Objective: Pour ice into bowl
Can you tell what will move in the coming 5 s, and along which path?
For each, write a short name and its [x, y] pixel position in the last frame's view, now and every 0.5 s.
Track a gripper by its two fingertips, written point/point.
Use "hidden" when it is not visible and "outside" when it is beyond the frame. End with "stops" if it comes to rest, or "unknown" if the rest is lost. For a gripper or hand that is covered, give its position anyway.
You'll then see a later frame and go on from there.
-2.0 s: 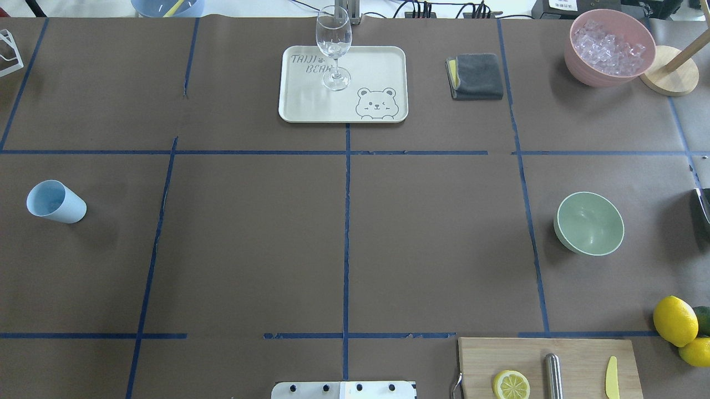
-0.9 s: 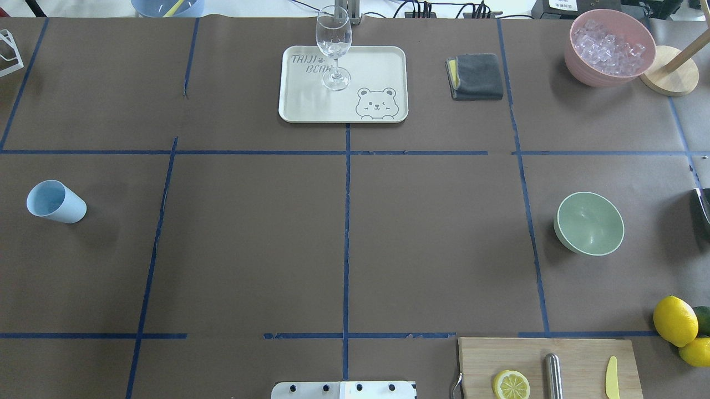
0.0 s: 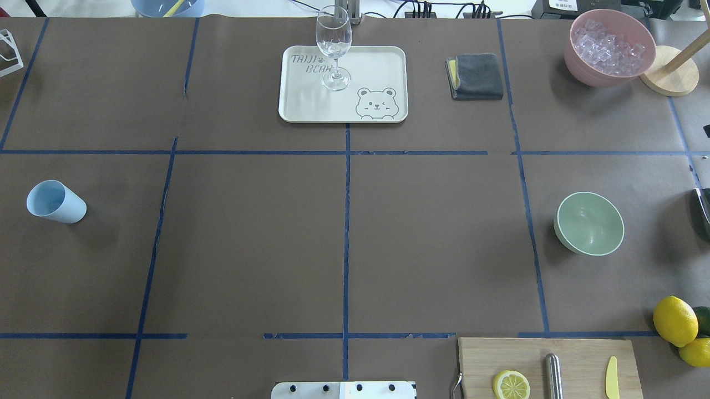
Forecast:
green bowl: [589, 224] [589, 224] [589, 224] [589, 224] [551, 215] [479, 197] [408, 180] [328, 191] [259, 206] [234, 212] [234, 212]
robot's right gripper: [702, 134]/outside [600, 175]/[631, 159] [585, 199]/[617, 183] [598, 206]/[612, 198] [603, 205]/[605, 205] [559, 186]/[560, 186] [444, 171]/[446, 171] [340, 185]/[342, 185] [270, 199]/[272, 199] [260, 208]/[272, 208] [256, 165]/[302, 166]

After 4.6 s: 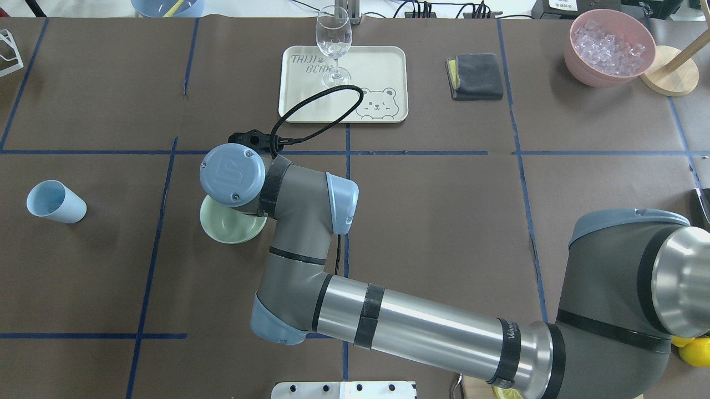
robot's left gripper: outside outside outside outside outside outside outside/[41, 158] [16, 189]/[60, 191] [13, 207]/[59, 208] [22, 206]/[67, 208] [44, 204]/[86, 205]
robot's right gripper: [255, 203]/[276, 204] [278, 151]/[324, 151] [444, 94]/[487, 87] [642, 81]/[676, 62] outside outside outside outside stops

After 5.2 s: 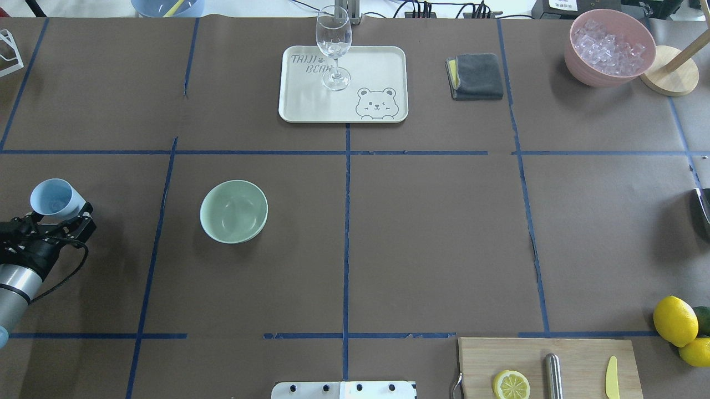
light blue cup: [59, 201] [60, 199] [59, 199] [59, 198] [58, 198] [60, 195] [76, 189] [99, 185] [136, 183] [166, 182] [178, 179]
robot's left gripper: [49, 205]/[91, 205] [53, 205]/[94, 204] [48, 201]/[89, 199] [51, 200]/[90, 198] [55, 199]/[88, 197] [58, 194]/[87, 194] [77, 183]/[108, 189] [98, 176]/[129, 190] [119, 171]/[149, 189] [157, 166]/[183, 186] [165, 157]/[185, 180]

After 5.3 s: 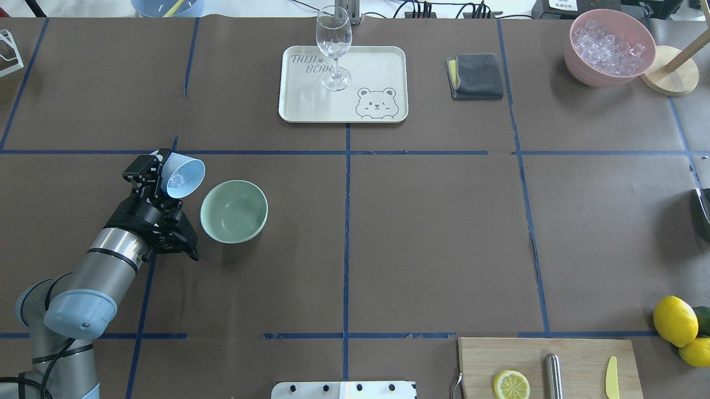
light blue cup: [180, 175] [185, 171] [189, 173] [194, 175] [197, 174] [197, 169] [197, 168] [195, 170] [191, 172] [182, 177] [146, 182]
small pile of ice cubes: [177, 181] hidden hidden [238, 217] stops
robot's left gripper: [169, 151]/[182, 174] [181, 149]/[185, 171] [197, 154]/[194, 173] [204, 157]/[194, 173] [203, 155]/[192, 171] [203, 149]/[195, 166] [192, 142]/[202, 165] [187, 146]/[216, 169] [188, 154]/[221, 168] [185, 163]/[216, 174] [163, 181]/[188, 188]

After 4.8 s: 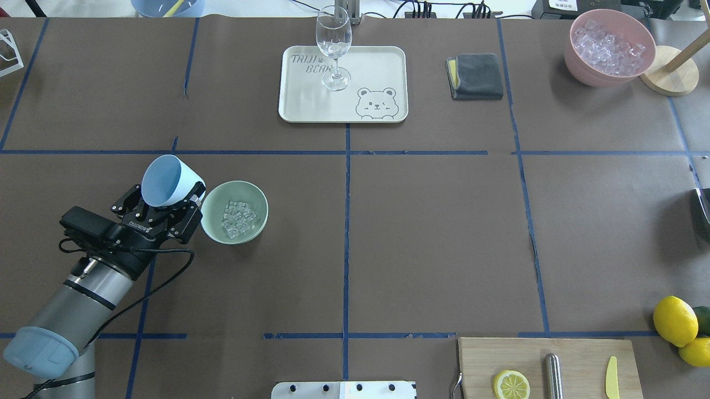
light blue cup: [172, 183] [116, 181] [60, 178] [53, 184] [49, 189] [51, 194] [53, 197] stops
robot's left gripper: [175, 172]/[204, 182] [124, 183]/[149, 187] [61, 175]/[90, 178] [50, 183]/[79, 185] [48, 189]/[77, 191] [51, 193]/[79, 194] [48, 195]/[82, 197] [45, 194]/[86, 199] [37, 192]/[78, 202] [12, 166]/[57, 181] outside/[8, 146]

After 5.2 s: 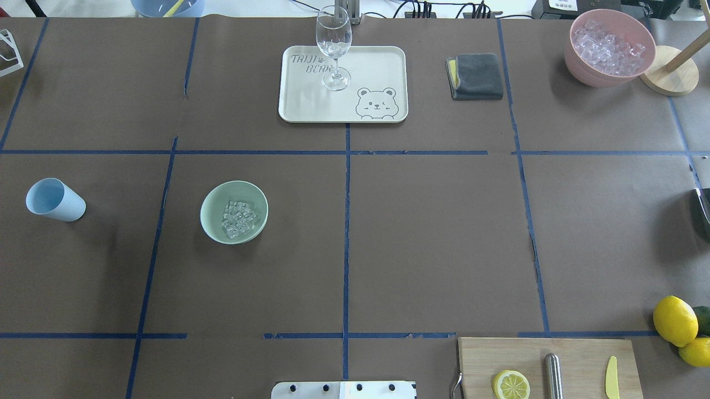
green bowl: [234, 212] [234, 212] [234, 212] [234, 212] [234, 212] [234, 212] [234, 212] [234, 212] [235, 213] [253, 199] [298, 148]
small pile of ice cubes: [238, 218] [238, 218] [238, 218] [238, 218] [238, 218] [238, 218] [238, 218] [238, 218] [239, 219] [255, 207] [296, 158]
robot's right gripper: outside outside outside [604, 115]/[636, 101] [413, 146]/[455, 138] [290, 165]/[336, 161] [247, 183]/[290, 179] [257, 204]/[288, 200] [264, 211]/[278, 210] [266, 204]/[268, 204] [300, 147]/[302, 147]

